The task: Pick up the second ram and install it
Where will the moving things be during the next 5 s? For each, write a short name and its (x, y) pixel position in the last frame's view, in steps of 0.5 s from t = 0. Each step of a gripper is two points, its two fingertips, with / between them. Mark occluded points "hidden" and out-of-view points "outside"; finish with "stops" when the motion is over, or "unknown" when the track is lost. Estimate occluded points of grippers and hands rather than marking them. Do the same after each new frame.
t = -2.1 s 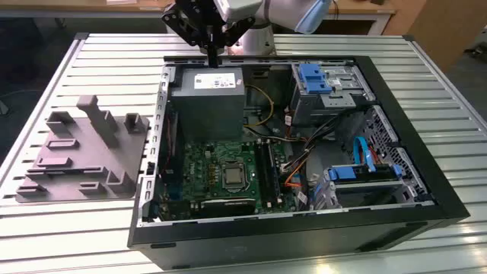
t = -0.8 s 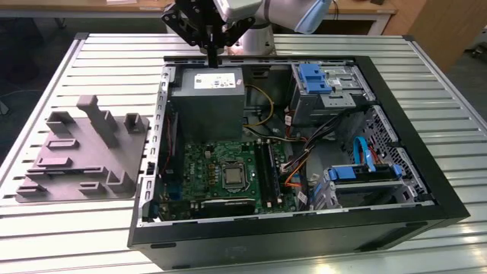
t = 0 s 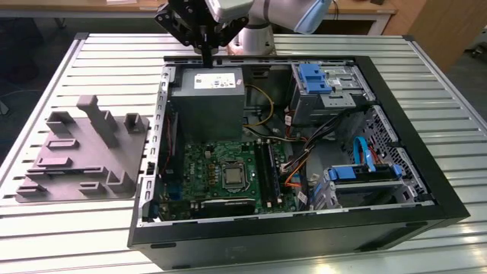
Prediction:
gripper: (208, 71)/(208, 71) (204, 71)/(204, 71) (199, 72)/(199, 72) (195, 72)/(195, 72) (191, 72)/(191, 72) (189, 72)/(188, 72) (185, 72)/(185, 72) (182, 73)/(182, 73) (178, 73)/(178, 73) (174, 73)/(174, 73) (170, 73)/(170, 73)

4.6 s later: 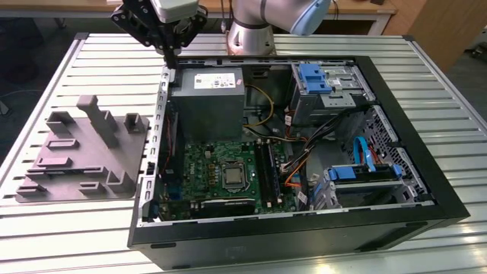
gripper: (174, 73)/(173, 73) (170, 73)/(170, 73) (166, 73)/(166, 73) (161, 73)/(161, 73) (157, 74)/(157, 74) (154, 74)/(154, 74) (150, 74)/(150, 74) (147, 74)/(147, 74) (142, 75)/(142, 75) (134, 75)/(134, 75) (126, 76)/(126, 76)

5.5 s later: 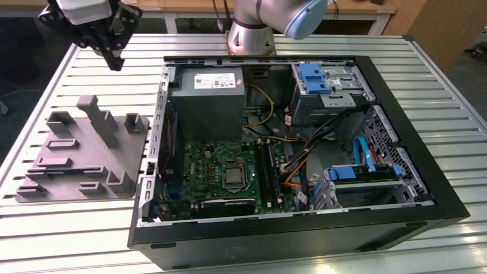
gripper: (119, 76)/(118, 76) (111, 77)/(111, 77) (103, 77)/(103, 77) (95, 78)/(95, 78) (87, 79)/(87, 79) (78, 79)/(78, 79) (71, 80)/(71, 80) (64, 80)/(63, 80) (56, 81)/(56, 81) (48, 83)/(48, 83) (41, 84)/(41, 84)

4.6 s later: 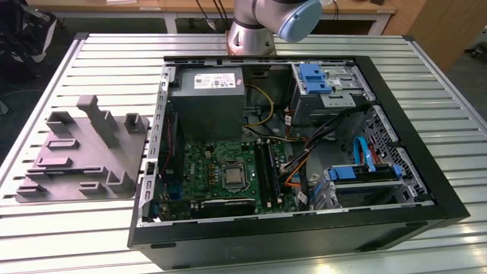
gripper: (46, 83)/(46, 83) (40, 85)/(40, 85) (36, 87)/(36, 87) (34, 90)/(34, 90) (32, 94)/(32, 94) (29, 100)/(29, 100) (25, 108)/(25, 108) (22, 116)/(22, 116) (21, 123)/(21, 123) (21, 125)/(21, 125) (23, 127)/(23, 127)

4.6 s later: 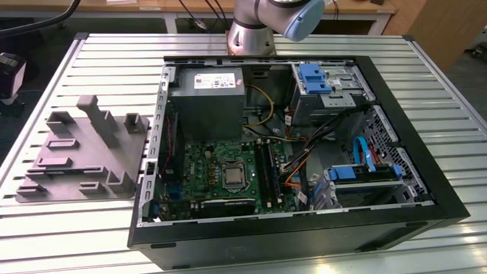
gripper: (21, 125)/(21, 125) (24, 127)/(24, 127) (28, 131)/(28, 131) (31, 135)/(31, 135) (33, 139)/(33, 139) (36, 143)/(36, 143) (38, 147)/(38, 147) (41, 150)/(41, 150) stops

